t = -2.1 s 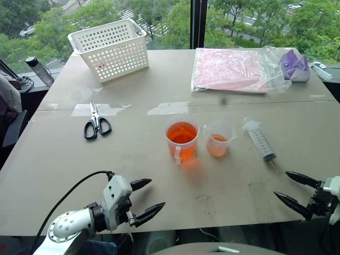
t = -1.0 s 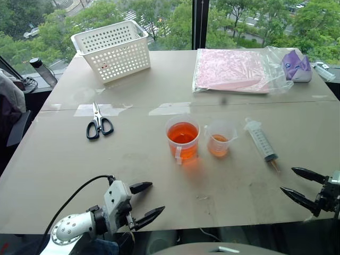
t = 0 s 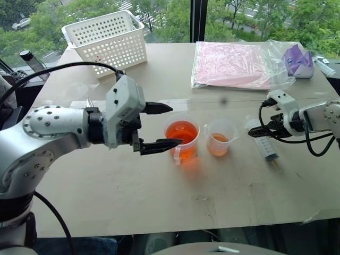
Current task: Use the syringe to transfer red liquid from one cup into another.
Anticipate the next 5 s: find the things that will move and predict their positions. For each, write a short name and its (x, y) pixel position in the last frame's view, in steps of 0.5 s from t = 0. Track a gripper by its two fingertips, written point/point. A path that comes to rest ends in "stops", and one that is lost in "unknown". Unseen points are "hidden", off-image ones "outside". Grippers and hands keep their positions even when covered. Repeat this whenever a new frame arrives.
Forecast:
large clear plastic syringe: (260, 141) (260, 141) (260, 141) (259, 129) (247, 80) (222, 88) (197, 97) (182, 100) (180, 102) (179, 104) (179, 105)
left gripper: (173, 109)/(183, 141) (177, 106)/(186, 138) (179, 106)/(187, 138) (174, 98)/(184, 130) (161, 54)/(176, 83) (159, 48)/(172, 75) (158, 41)/(168, 68) (159, 41)/(167, 66) (170, 55)/(175, 71) (181, 68)/(183, 76) (185, 73)/(187, 77)
right gripper: (252, 130)/(248, 133) (251, 129)/(245, 134) (252, 127)/(244, 134) (252, 114)/(244, 119) (241, 67)/(237, 70) (219, 75)/(211, 82) (197, 84)/(186, 93) (185, 88)/(171, 99) (183, 91)/(170, 101) (181, 93)/(168, 103) (181, 94)/(168, 104)

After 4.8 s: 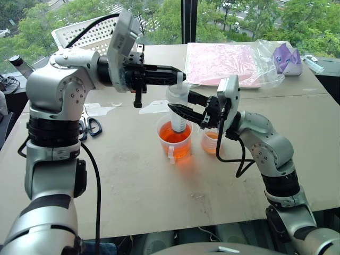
large clear plastic syringe: (178, 105) (179, 104) (180, 102) (181, 100) (180, 98) (184, 88) (200, 78) (216, 68) (233, 77) (233, 83) (231, 86)
left gripper: (185, 74)/(186, 78) (186, 71)/(187, 74) (188, 67)/(189, 70) (186, 64)/(187, 69) (173, 61)/(176, 75) (168, 54)/(172, 73) (190, 32)/(194, 52) (212, 11)/(216, 30) (229, 32)/(233, 52) (233, 35)/(236, 53) (234, 34)/(237, 48)
right gripper: (181, 94)/(167, 105) (181, 94)/(169, 104) (182, 93)/(170, 103) (182, 93)/(170, 103) (182, 91)/(170, 101) (186, 82)/(173, 92) (203, 72)/(188, 82) (221, 61)/(203, 71) (238, 72)/(221, 80) (238, 77)/(221, 85) (235, 80)/(219, 88)

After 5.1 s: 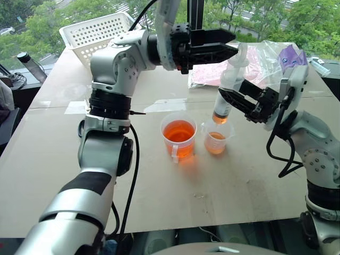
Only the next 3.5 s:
large clear plastic syringe: (231, 86) (230, 88) (231, 89) (227, 96) (232, 95) (236, 86) (264, 82) (268, 126)
left gripper: (236, 36)/(239, 50) (240, 44)/(240, 58) (240, 48)/(239, 55) (237, 59)/(235, 65) (239, 66)/(240, 79) (222, 49)/(223, 76) (161, 49)/(171, 69) (120, 101)/(136, 116)
right gripper: (235, 80)/(218, 88) (234, 82)/(218, 91) (234, 83)/(218, 92) (232, 86)/(217, 95) (237, 83)/(223, 91) (243, 74)/(226, 82) (271, 68)/(256, 75) (266, 107)/(258, 110)

